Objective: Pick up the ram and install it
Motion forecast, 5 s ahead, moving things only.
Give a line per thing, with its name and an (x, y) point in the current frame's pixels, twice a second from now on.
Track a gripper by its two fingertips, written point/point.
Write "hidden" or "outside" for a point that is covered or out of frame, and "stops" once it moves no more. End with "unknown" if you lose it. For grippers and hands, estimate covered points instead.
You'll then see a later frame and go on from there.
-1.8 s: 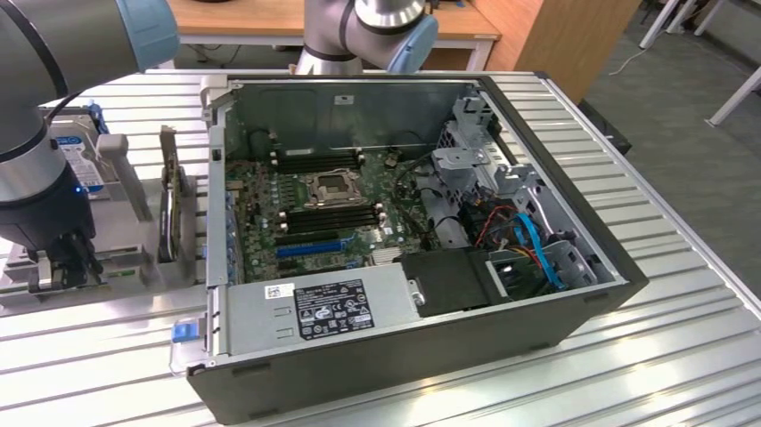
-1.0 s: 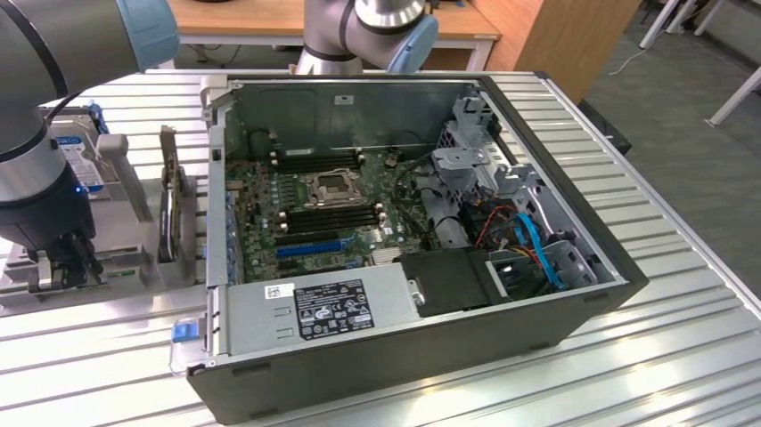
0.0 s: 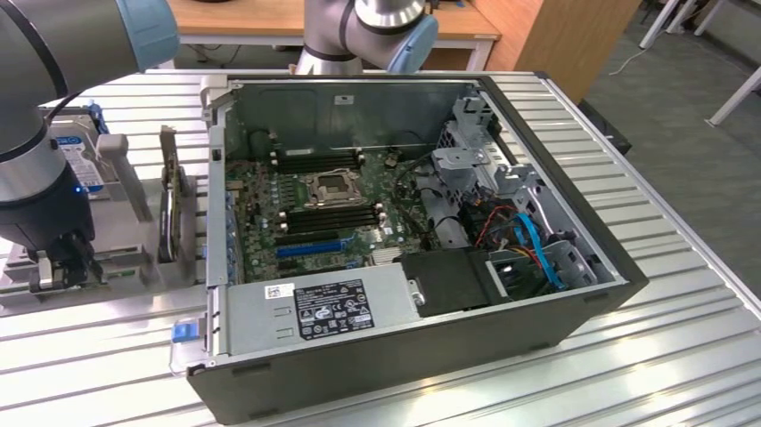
green RAM stick: (65, 285) (65, 285) (65, 284) (64, 282) (62, 280) (60, 277) (57, 274) (54, 271) (50, 266) (46, 261) (42, 257)
black robot gripper: (88, 282)/(89, 276) (87, 282)/(88, 276) (86, 280)/(88, 276) (86, 279)/(87, 274) (84, 277)/(85, 272) (82, 274)/(83, 269) (79, 271)/(81, 266) (77, 268)/(78, 263) (73, 263)/(75, 258) (69, 257)/(70, 253) (65, 253)/(66, 248)

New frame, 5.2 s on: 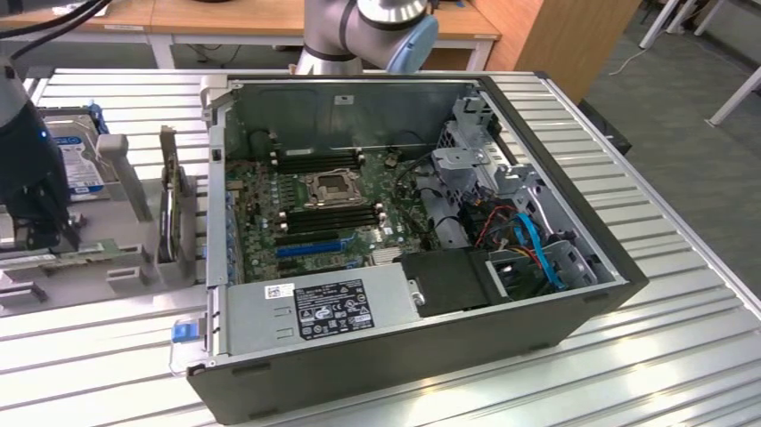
green RAM stick: (40, 255) (36, 249) (33, 244) (29, 239) (26, 234) (21, 228) (17, 222) (12, 216) (8, 209) (4, 202) (0, 194)
black robot gripper: (63, 251)/(64, 247) (59, 246)/(60, 241) (56, 240)/(57, 236) (52, 235)/(53, 230) (48, 230)/(50, 225) (44, 224)/(45, 219) (40, 218)/(41, 213) (34, 212)/(36, 207) (29, 204)/(30, 200) (23, 197)/(24, 192) (18, 189)/(19, 185)

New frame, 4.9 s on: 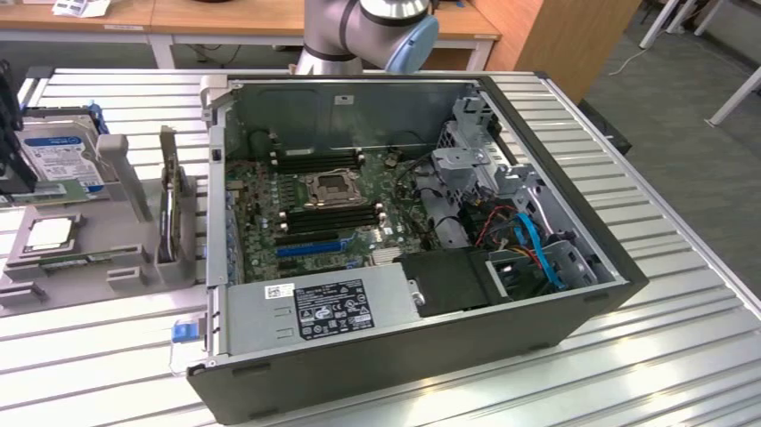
green RAM stick: (0, 196) (0, 188) (0, 179) (0, 171) (0, 163) (0, 158) (0, 153) (0, 149) (1, 147) stops
black robot gripper: (19, 191)/(20, 186) (13, 183)/(14, 178) (7, 174)/(8, 169) (3, 165)/(4, 160) (0, 156)/(1, 151) (0, 151)/(0, 146) (0, 147)/(0, 142) (0, 143)/(0, 138) (5, 141)/(5, 136) (14, 141)/(14, 136) (22, 140)/(23, 136)

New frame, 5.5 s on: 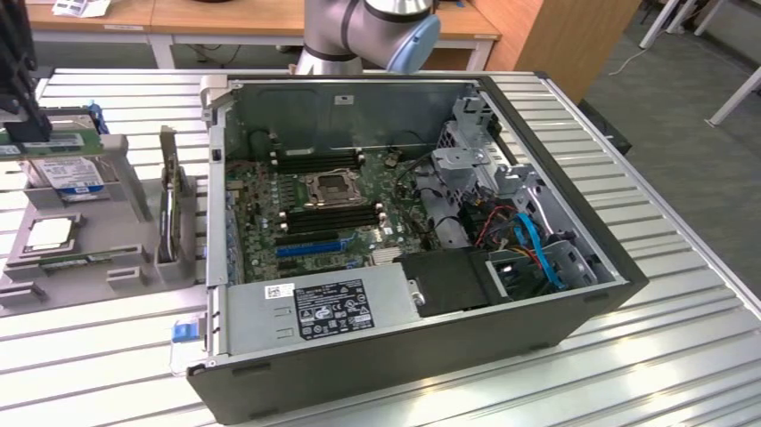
green RAM stick: (8, 146) (23, 146) (37, 145) (50, 145) (65, 144) (81, 143) (96, 142) (115, 142) (135, 141) (154, 140) (172, 140)
black robot gripper: (31, 140)/(32, 135) (47, 140)/(49, 135) (62, 139)/(63, 134) (76, 138)/(77, 133) (91, 138)/(92, 133) (108, 137)/(109, 132) (125, 136)/(126, 132) (144, 135)/(145, 131) (164, 134)/(164, 130) (183, 133)/(183, 129) (201, 133)/(201, 128)

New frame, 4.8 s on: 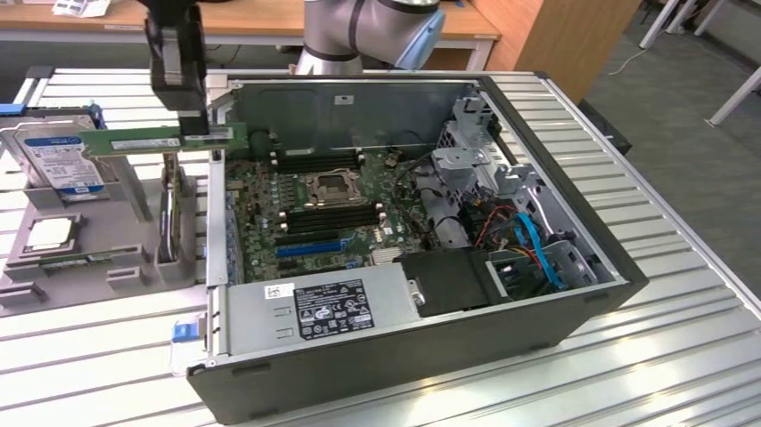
green RAM stick: (165, 140) (181, 140) (196, 139) (212, 138) (228, 137) (244, 137) (260, 136) (275, 135) (288, 134) (301, 133) (313, 133)
black robot gripper: (195, 133)/(195, 128) (209, 132)/(209, 128) (224, 132)/(224, 127) (239, 131)/(239, 126) (255, 130)/(255, 125) (271, 129)/(271, 125) (287, 129)/(287, 124) (302, 128)/(302, 123) (316, 127)/(316, 122) (329, 127)/(329, 122) (342, 127)/(342, 122)

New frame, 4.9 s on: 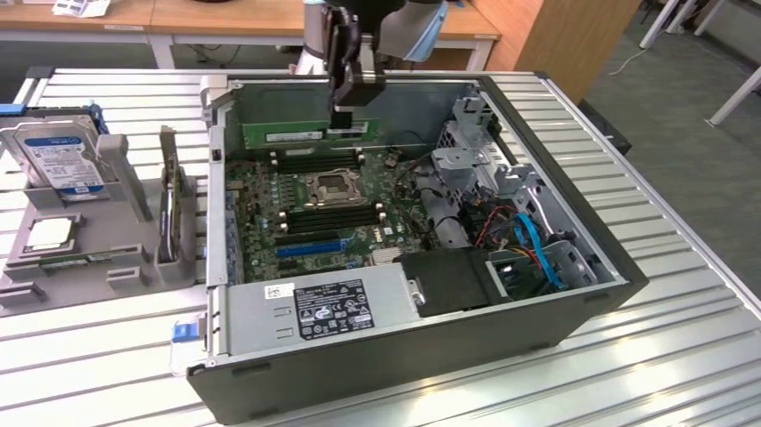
green RAM stick: (312, 133) (321, 133) (331, 132) (340, 132) (346, 132) stops
black robot gripper: (340, 127)/(340, 122) (349, 127)/(349, 122) (359, 126)/(359, 121) (368, 126)/(368, 121) (373, 126)/(373, 121) stops

